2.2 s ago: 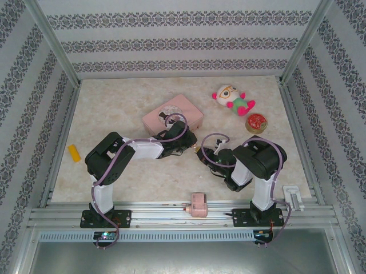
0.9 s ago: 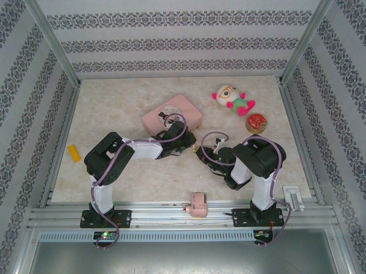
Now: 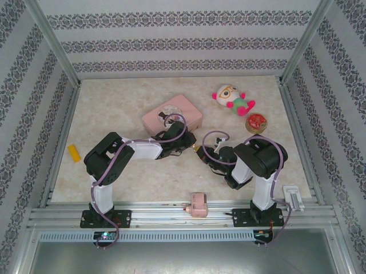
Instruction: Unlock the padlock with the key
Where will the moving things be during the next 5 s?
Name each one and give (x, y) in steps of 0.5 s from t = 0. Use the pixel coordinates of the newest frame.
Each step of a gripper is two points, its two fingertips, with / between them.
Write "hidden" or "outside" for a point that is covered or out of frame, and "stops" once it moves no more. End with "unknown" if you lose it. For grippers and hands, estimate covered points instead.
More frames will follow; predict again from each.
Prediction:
small key: (197, 150) (197, 149) (197, 148) (197, 148) (198, 147) (199, 146) (198, 144) (198, 142) (197, 141) (196, 142) (194, 145)
robot's right gripper: (197, 148)/(197, 148) (196, 148)/(197, 148) (196, 147)/(196, 147) (196, 147)/(196, 147) (195, 146)/(195, 146) (198, 144)/(198, 144) (197, 143)/(197, 143) (196, 140)/(196, 140) (195, 139)/(195, 139) (195, 140)/(195, 140) (197, 140)/(198, 142)

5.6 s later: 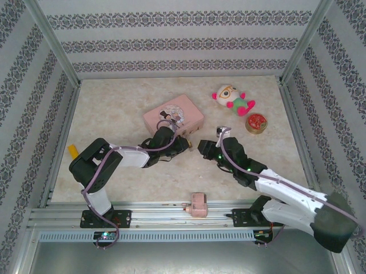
robot's right gripper: (199, 142)/(202, 143) (196, 154)/(202, 153) (191, 155)/(196, 152) (188, 152)/(193, 149) (191, 149)/(194, 147) (191, 147)/(191, 147) (190, 146)/(191, 146) (191, 146)/(191, 146) (191, 147)/(191, 147) (191, 148)/(191, 148) (191, 152)/(191, 152)

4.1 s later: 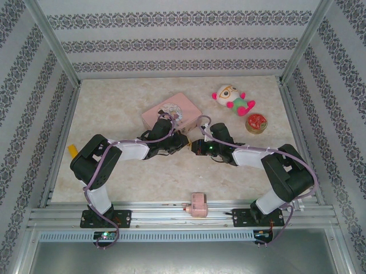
pink tin box: (172, 117) (174, 119) (176, 121) stops
brass padlock: (188, 140) (187, 143) (187, 146) stops
small key: (191, 147) (191, 150) (190, 153) stops
robot's left gripper: (189, 143)/(189, 143) (188, 146)/(188, 145) (187, 149)/(188, 149) (187, 150)/(187, 149) (186, 151)/(189, 150) (180, 153)/(189, 148) (157, 134)/(175, 131) (143, 128)/(161, 124) (144, 129)/(163, 126) stops
robot's right gripper: (191, 147)/(191, 147) (191, 149)/(191, 149) (191, 152)/(191, 152) (193, 149)/(195, 150) (192, 148)/(196, 150) (193, 149)/(197, 151) (188, 148)/(199, 149) (189, 145)/(197, 145) (189, 145)/(195, 146) stops

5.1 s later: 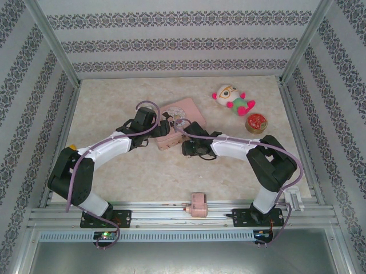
small key: (189, 155) (189, 155) hidden hidden hidden hidden hidden hidden hidden (186, 148) (185, 147)
robot's right gripper: (186, 149)/(195, 149) (188, 153)/(196, 152) (189, 152)/(195, 152) (190, 152)/(194, 152) (190, 151)/(194, 152) (189, 150)/(193, 151) (188, 149)/(191, 150) (187, 147)/(189, 148) (187, 146)/(189, 148) (186, 145)/(188, 147) (184, 143)/(186, 144)

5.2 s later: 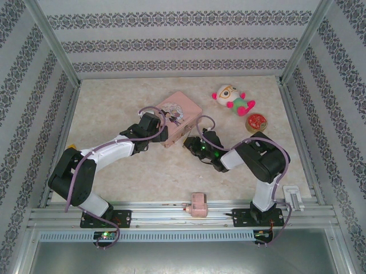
robot's left gripper: (143, 132)/(163, 131) (143, 132)/(163, 131) (143, 132)/(162, 132) (142, 132)/(162, 132) (143, 132)/(162, 132) (149, 137)/(168, 135) stops

